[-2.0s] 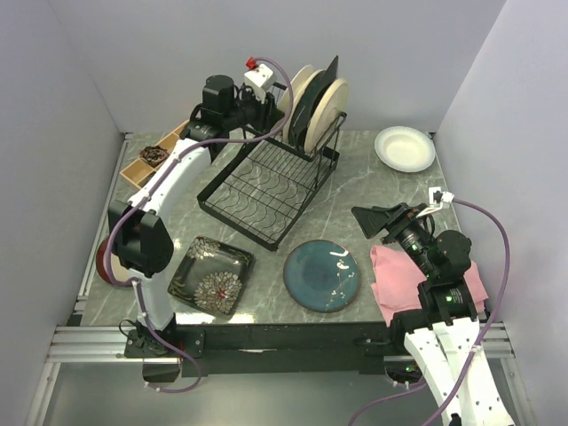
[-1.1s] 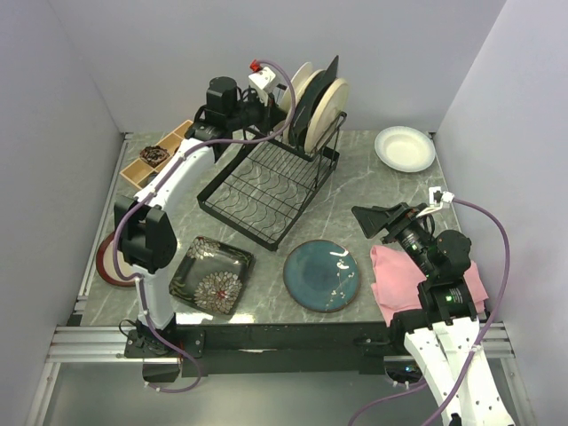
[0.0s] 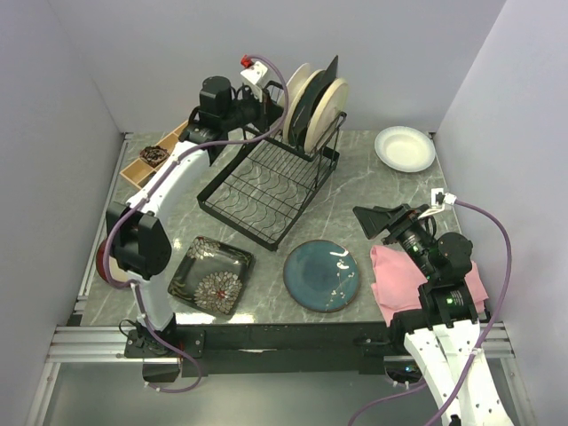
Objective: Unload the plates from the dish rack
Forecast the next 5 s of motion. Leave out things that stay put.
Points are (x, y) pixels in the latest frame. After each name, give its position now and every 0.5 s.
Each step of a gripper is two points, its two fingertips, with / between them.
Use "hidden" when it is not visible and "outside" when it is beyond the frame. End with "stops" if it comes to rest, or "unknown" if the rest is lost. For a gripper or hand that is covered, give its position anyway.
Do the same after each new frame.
white fluted plate: (293, 97) (288, 90) (284, 80) (274, 85) (260, 128) (257, 167) (272, 201) (287, 234) (296, 251) (300, 250) (302, 250)
robot's left gripper: (284, 109)/(284, 109) (281, 102)/(282, 102) (277, 94)/(278, 94) (267, 91)/(267, 91) (250, 124)/(250, 124) (253, 202)/(253, 202) (287, 244)/(287, 244) (311, 258)/(311, 258) (319, 263)/(319, 263) (325, 265)/(325, 265) (326, 265)/(327, 267)
robot's right gripper: (356, 206)/(374, 207) (356, 206)/(374, 207) (356, 206)/(374, 207) (356, 206)/(374, 207) (354, 206)/(372, 209) (355, 210)/(372, 216) (342, 216)/(356, 227) (323, 225)/(337, 237) (313, 238)/(328, 252) (308, 243)/(319, 255) (313, 247)/(318, 254)

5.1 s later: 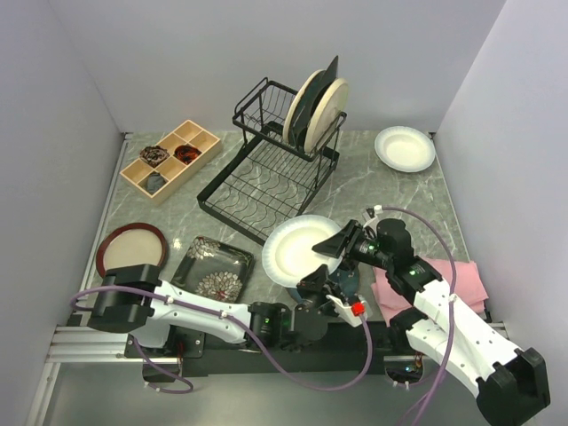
white fluted plate: (303, 250) (311, 244) (356, 213) (398, 168) (407, 145) (408, 138) (407, 138) (406, 143) stops
robot's left gripper: (326, 264)/(328, 268) (316, 252)/(338, 282) (288, 232)/(311, 257) (270, 238)/(294, 257) (263, 235)/(289, 252) (261, 232)/(287, 250) (260, 232)/(285, 250) (258, 230)/(284, 248) stops
robot's right gripper: (313, 247)/(318, 254) (318, 241)/(323, 248) (362, 217)/(368, 226) (407, 163)/(410, 174) (412, 144)/(413, 155) (414, 137)/(415, 148) (413, 141)/(414, 151) (412, 142)/(415, 158) (412, 153)/(415, 167) (413, 156)/(417, 169) (412, 159)/(416, 171)

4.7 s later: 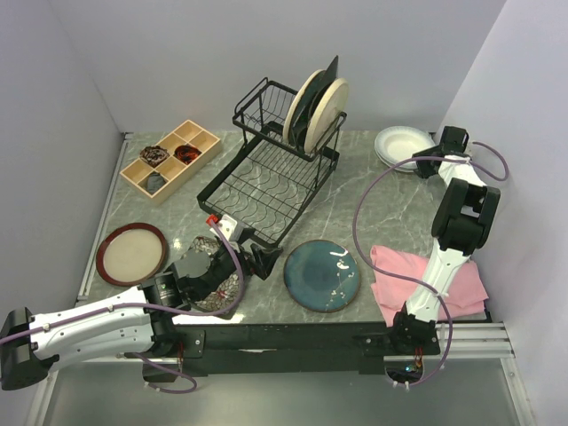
robot's left gripper: (256, 230)/(282, 247) (255, 230)/(281, 247) (248, 228)/(274, 243) (250, 193)/(274, 203) (251, 108)/(263, 110) (274, 109)/(282, 113) (279, 109)/(286, 114) (277, 104)/(287, 112) (281, 104)/(290, 114) (283, 108)/(291, 117) (288, 111)/(295, 119)
robot's right gripper: (413, 159)/(416, 169) (415, 154)/(419, 167) (371, 155)/(389, 177) (347, 196)/(367, 207) (350, 194)/(367, 202) (356, 200)/(372, 202) stops

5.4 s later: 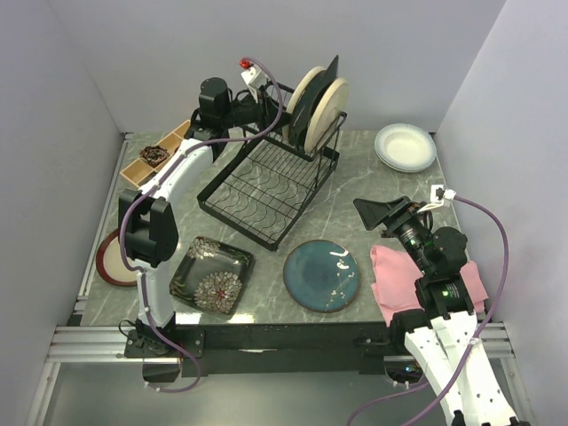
robot's left gripper: (293, 115)/(296, 119) (294, 115)/(298, 120) (292, 112)/(295, 115) (293, 111)/(295, 114) (292, 109)/(294, 111) (292, 106)/(294, 108) (292, 103)/(294, 106) (291, 96)/(293, 98) stops

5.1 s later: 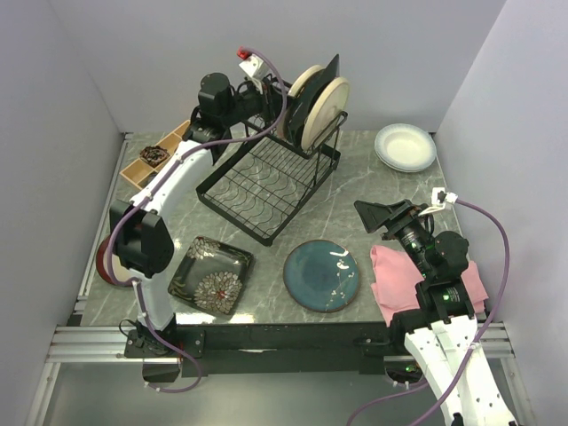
robot's left gripper: (293, 97)/(295, 99) (288, 91)/(294, 98) (288, 94)/(295, 101) (284, 93)/(293, 102) (286, 95)/(294, 103) (291, 96)/(300, 105) (298, 108)/(306, 115) (290, 104)/(302, 115) (276, 88)/(290, 99) (280, 96)/(293, 106) (284, 102)/(295, 112)

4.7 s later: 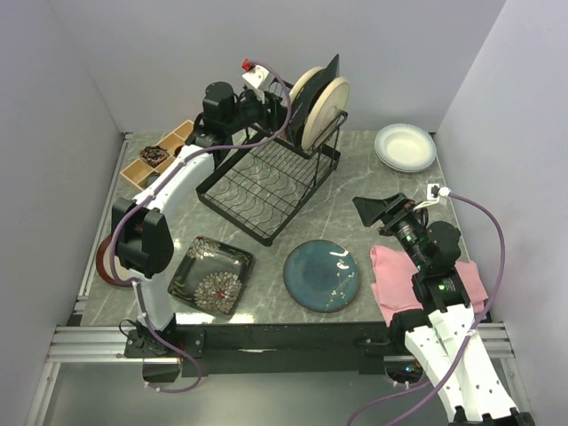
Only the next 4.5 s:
cream round plate: (303, 105) (300, 101) (299, 100) (299, 99) (299, 96) (299, 91) (299, 85) (297, 76) (291, 75) (285, 77)
robot's left gripper: (282, 101)/(294, 111) (288, 110)/(297, 118) (294, 114)/(296, 116) (293, 113)/(296, 115) (291, 110)/(294, 112) (291, 107)/(293, 108) (290, 101)/(293, 103) (289, 94)/(292, 96) (281, 91)/(284, 93) (270, 93)/(273, 95)

